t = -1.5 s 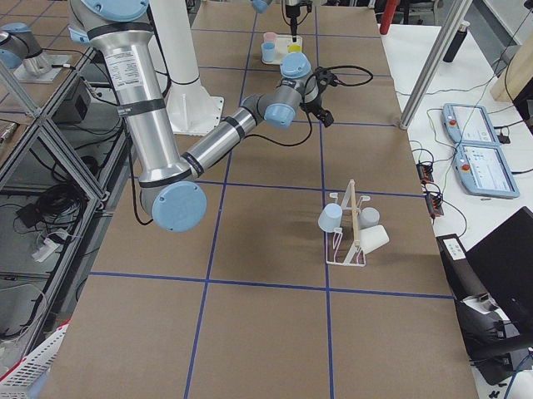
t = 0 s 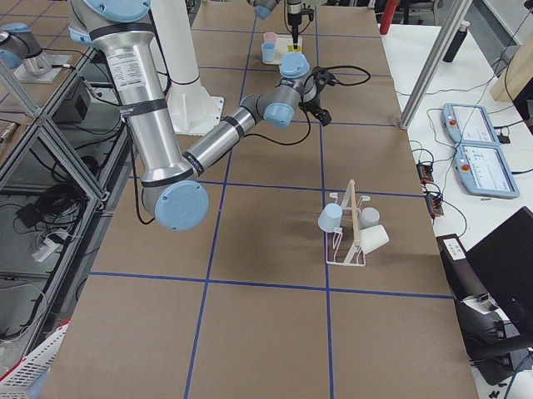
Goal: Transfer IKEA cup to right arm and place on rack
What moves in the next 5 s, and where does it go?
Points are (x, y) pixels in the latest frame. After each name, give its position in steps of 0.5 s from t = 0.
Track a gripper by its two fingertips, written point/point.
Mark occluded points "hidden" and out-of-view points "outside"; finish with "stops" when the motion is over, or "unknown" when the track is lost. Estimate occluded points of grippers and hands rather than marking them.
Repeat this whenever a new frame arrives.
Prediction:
yellow cup: (295, 48) (298, 46) (301, 44) (304, 43) (305, 35) (306, 30) (302, 33) (299, 36) (298, 38) (298, 38) (301, 41)
robot's left gripper: (295, 46)/(295, 49) (295, 48)/(295, 48) (300, 40)/(300, 40) (303, 37)/(303, 37) (304, 32)/(305, 32) (304, 26)/(304, 26) (299, 31)/(299, 31) (294, 36)/(294, 36) stops
robot's right gripper: (307, 112)/(324, 124) (307, 112)/(324, 124) (313, 113)/(332, 123) (315, 101)/(335, 108) (308, 82)/(329, 86) (295, 69)/(316, 71) (287, 59)/(307, 60) (286, 51)/(306, 52) stops

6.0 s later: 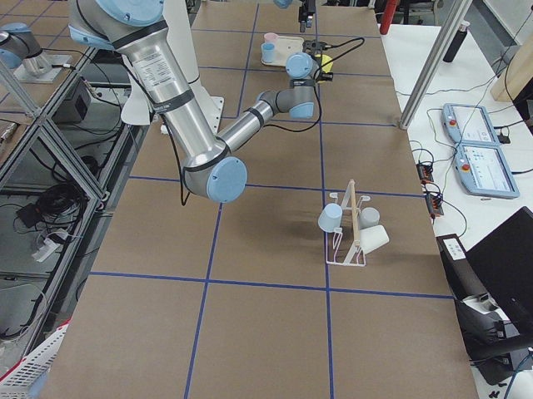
yellow cup: (324, 63) (347, 88) (370, 113) (385, 141) (397, 166) (388, 176) (378, 185) (373, 189) (370, 190) (366, 201) (366, 204)
robot's left gripper: (303, 33)/(308, 28) (311, 25)/(314, 22) stops
robot's right gripper: (313, 77)/(328, 79) (337, 94)/(353, 95) (361, 119)/(379, 116) (384, 156)/(401, 144) (398, 175)/(409, 159) (388, 185)/(396, 171) (379, 192)/(387, 178) (374, 195)/(382, 182) (372, 195)/(380, 182) (370, 191)/(380, 172) (368, 174)/(380, 153)

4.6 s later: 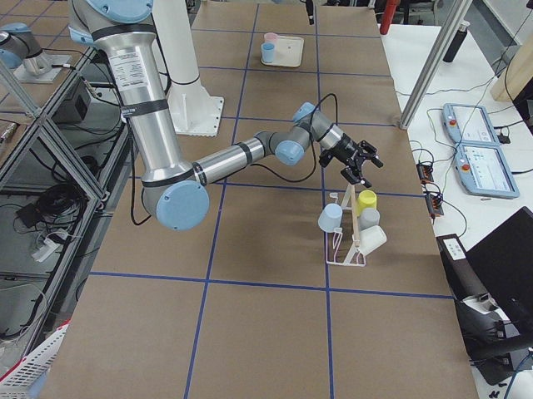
pink cup: (271, 42) (271, 42) (271, 42) (271, 42) (271, 42) (271, 42) (271, 42) (277, 40) (287, 37) (298, 36) (310, 36)
robot's left gripper: (312, 24)/(312, 25) (312, 21)/(312, 23) (309, 14)/(306, 19) (294, 15)/(292, 22) (279, 24)/(275, 30) (275, 30)/(272, 36) (274, 35)/(273, 38) (274, 36)/(274, 37) (285, 31)/(285, 31) (301, 29)/(301, 29) (308, 30)/(308, 30)
robot's right gripper: (370, 188)/(381, 169) (365, 170)/(379, 149) (348, 151)/(368, 135) (328, 124)/(348, 123) (303, 119)/(321, 125) (300, 117)/(317, 125) (299, 118)/(317, 125) (299, 118)/(316, 125) (300, 115)/(317, 122) (304, 107)/(322, 113) (303, 98)/(321, 103)

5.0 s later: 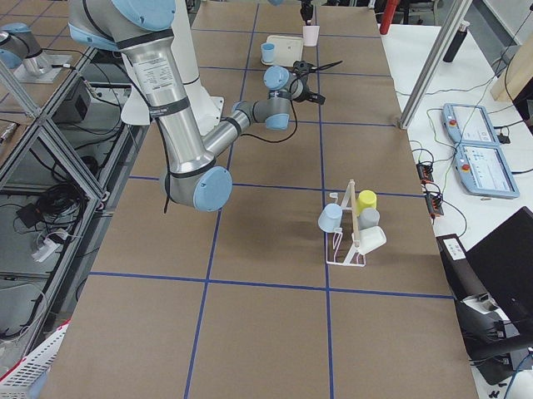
pink cup: (311, 36) (311, 44) (310, 52) (308, 57) (305, 57) (302, 57) (301, 57) (302, 58) (305, 63) (315, 93) (325, 123)
robot's left gripper: (309, 30)/(309, 30) (306, 39)/(307, 39) (307, 47)/(308, 47) (305, 53)/(305, 53) (302, 55)/(302, 55) (299, 55)/(299, 55) (298, 55)/(298, 55) (298, 55)/(298, 55) (299, 53)/(304, 50) (307, 46)/(311, 44) (307, 40)/(309, 41)
robot's right gripper: (303, 97)/(321, 102) (299, 83)/(317, 87) (292, 71)/(310, 75) (291, 68)/(309, 71) (291, 68)/(309, 69) (291, 69)/(309, 69) (294, 68)/(310, 68) (296, 68)/(309, 68) (299, 72)/(312, 73) (313, 96)/(326, 96) (321, 131)/(335, 126)

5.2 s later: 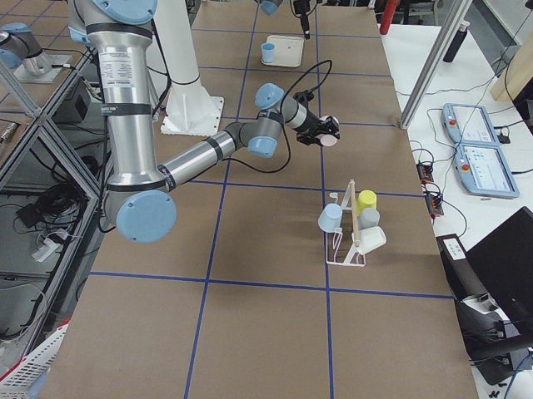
pink cup: (328, 133) (334, 163) (339, 193) (342, 211) (343, 217) (343, 224) (342, 229) (339, 232) (337, 234) stops
robot's left gripper: (307, 38)/(308, 40) (306, 35)/(306, 38) (305, 35)/(305, 37) (305, 35)/(305, 38) (305, 36)/(305, 39) (305, 36)/(305, 39) (305, 36)/(305, 39) (305, 37)/(305, 39) (305, 37)/(305, 39) (306, 34)/(305, 37) (304, 26)/(302, 31)
robot's right gripper: (323, 145)/(338, 138) (329, 178)/(344, 167) (334, 207)/(349, 192) (344, 230)/(356, 212) (345, 234)/(355, 218) (346, 234)/(356, 218) (347, 237)/(356, 221) (347, 234)/(356, 217) (345, 232)/(358, 210) (347, 214)/(361, 191) (331, 195)/(352, 178)

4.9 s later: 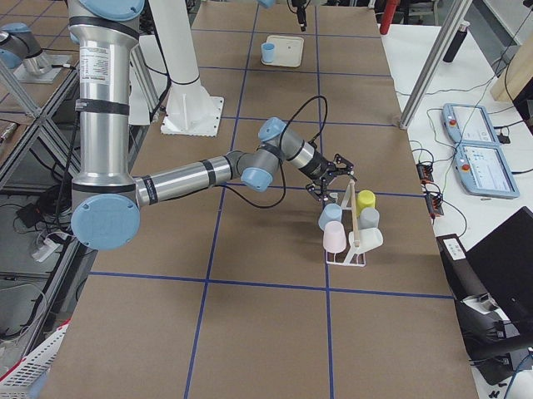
light blue cup: (268, 52) (268, 52) (268, 52) (268, 52) (268, 52) (268, 52) (268, 52) (268, 52) (279, 50) (289, 48) (299, 46)
robot's left gripper: (305, 28)/(304, 32) (299, 27)/(297, 32) (289, 35)/(286, 41) (278, 34)/(275, 39) (272, 37)/(269, 42) (270, 41)/(267, 45) (269, 45)/(268, 46) (270, 44)/(270, 44) (278, 40)/(278, 40) (288, 42)/(288, 42) (296, 40)/(296, 40)
robot's right gripper: (336, 200)/(355, 181) (319, 177)/(341, 172) (303, 161)/(323, 170) (295, 157)/(313, 169) (293, 157)/(312, 168) (293, 157)/(311, 169) (293, 158)/(311, 169) (293, 157)/(311, 169) (301, 143)/(320, 152) (303, 121)/(323, 128) (299, 107)/(320, 112)

